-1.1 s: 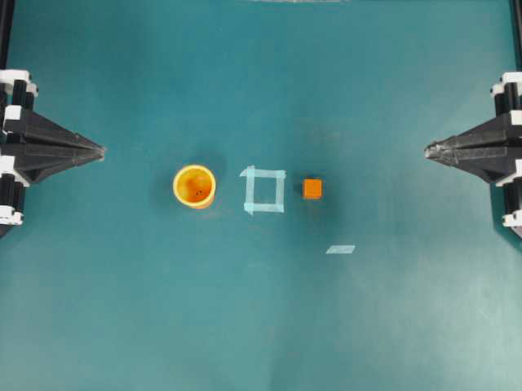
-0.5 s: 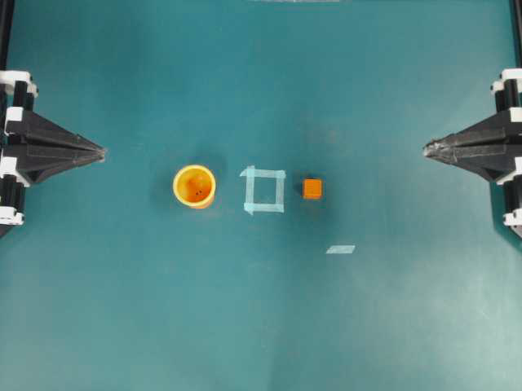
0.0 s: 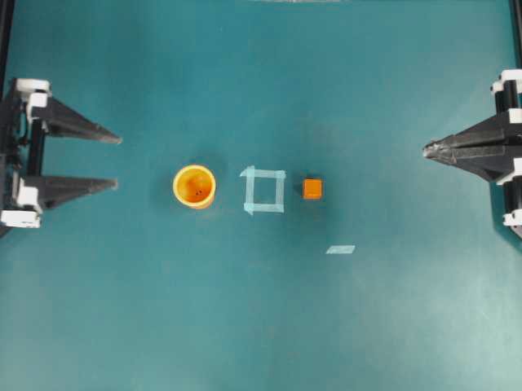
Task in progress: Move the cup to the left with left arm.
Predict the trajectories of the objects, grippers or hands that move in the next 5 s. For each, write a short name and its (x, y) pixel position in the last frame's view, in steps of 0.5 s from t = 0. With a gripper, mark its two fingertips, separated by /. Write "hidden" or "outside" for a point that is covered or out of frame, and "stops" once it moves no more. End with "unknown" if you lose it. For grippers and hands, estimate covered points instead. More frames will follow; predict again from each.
orange cup: (194, 187) (194, 187) (194, 187) (196, 187) (201, 187) (205, 189) (192, 189) (164, 188) (139, 188) (120, 194) (109, 200)
robot's left gripper: (133, 134)/(126, 187) (172, 156)/(167, 210) (181, 158)/(180, 208) (200, 163)/(199, 211) (223, 173)/(221, 222) (234, 178)/(233, 219) (216, 177)/(215, 217) (188, 171)/(186, 213) (168, 173)/(166, 214) (147, 178)/(143, 219) (142, 190)/(135, 231)
robot's right gripper: (435, 166)/(434, 145) (444, 162)/(442, 141) (454, 159)/(452, 137) (453, 159)/(451, 137) (452, 160)/(451, 138) (452, 160)/(450, 139) (451, 161)/(449, 139) (451, 161)/(449, 139) (451, 161)/(449, 139) (448, 162)/(446, 140) (446, 163)/(444, 141)

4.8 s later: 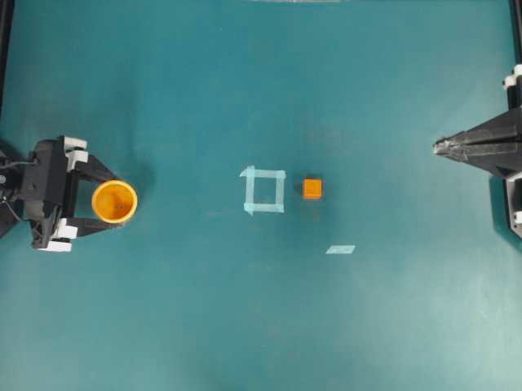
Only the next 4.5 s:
orange cup: (114, 201) (101, 199) (91, 198) (89, 195) (89, 191) (90, 187) stops
robot's left gripper: (144, 189)/(137, 230) (137, 188)/(130, 230) (121, 186)/(114, 228) (120, 186)/(113, 228) (120, 181)/(114, 222) (120, 175)/(115, 216) stops
robot's right gripper: (446, 163)/(444, 141) (446, 163)/(444, 141) (445, 163)/(444, 141) (444, 163)/(442, 142) (444, 163)/(443, 142) (442, 164)/(441, 143) (442, 164)/(440, 143) (429, 169)/(427, 149) stops

